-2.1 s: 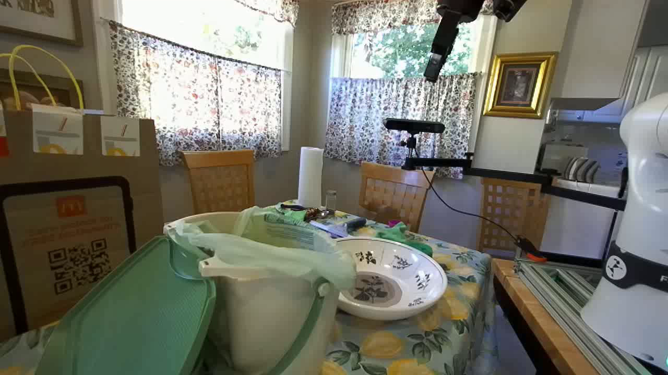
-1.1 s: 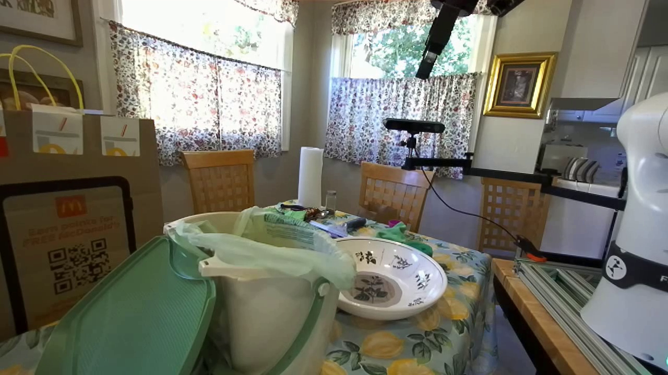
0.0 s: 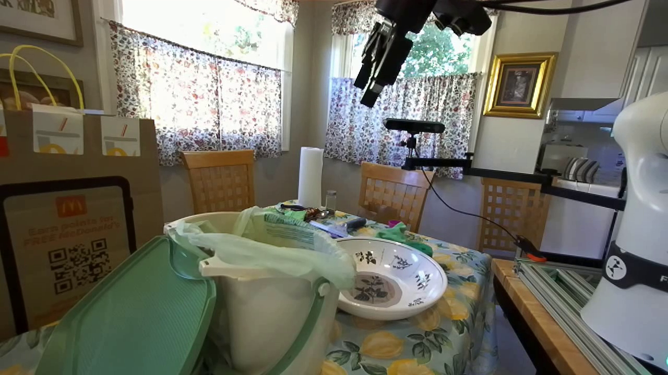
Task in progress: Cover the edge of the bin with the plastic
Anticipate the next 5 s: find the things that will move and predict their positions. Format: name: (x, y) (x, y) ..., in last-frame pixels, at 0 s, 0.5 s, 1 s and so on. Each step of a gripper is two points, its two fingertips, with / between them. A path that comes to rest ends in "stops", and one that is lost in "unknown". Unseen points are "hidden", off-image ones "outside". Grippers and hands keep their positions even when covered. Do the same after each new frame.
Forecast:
gripper: (357, 86)/(365, 104) (357, 87)/(364, 104) (343, 115)/(355, 136) (302, 128)/(309, 150) (265, 140)/(267, 163) (248, 157)/(248, 181) (238, 155)/(238, 181) (238, 156)/(239, 183) (240, 176)/(243, 205) (239, 183)/(234, 211) (248, 193)/(248, 223)

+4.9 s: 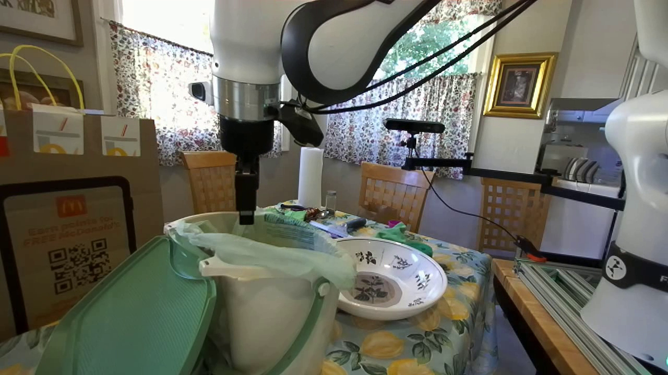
gripper: (248, 192)/(247, 221) (244, 201)/(248, 233) (233, 206)/(241, 241) (234, 208)/(243, 244) (234, 215)/(246, 252) (233, 224)/(248, 263) (230, 231)/(243, 265) (229, 245)/(233, 256) (225, 248)/(225, 248) (212, 237)/(212, 238) (206, 205)/(206, 205)

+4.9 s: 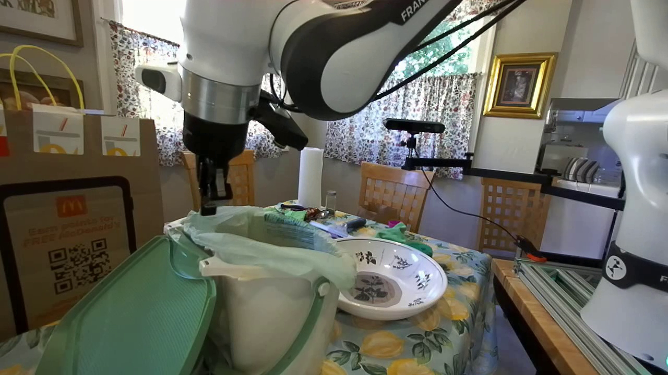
gripper: (207, 211)/(207, 211) (204, 197)/(204, 197) (198, 197)/(198, 198) (196, 199)/(196, 200) (195, 203)/(195, 203) (196, 214)/(196, 214) (190, 218)/(191, 218) (191, 225)/(191, 225) (192, 225)/(196, 229) (181, 208)/(186, 208) (174, 194)/(175, 191)

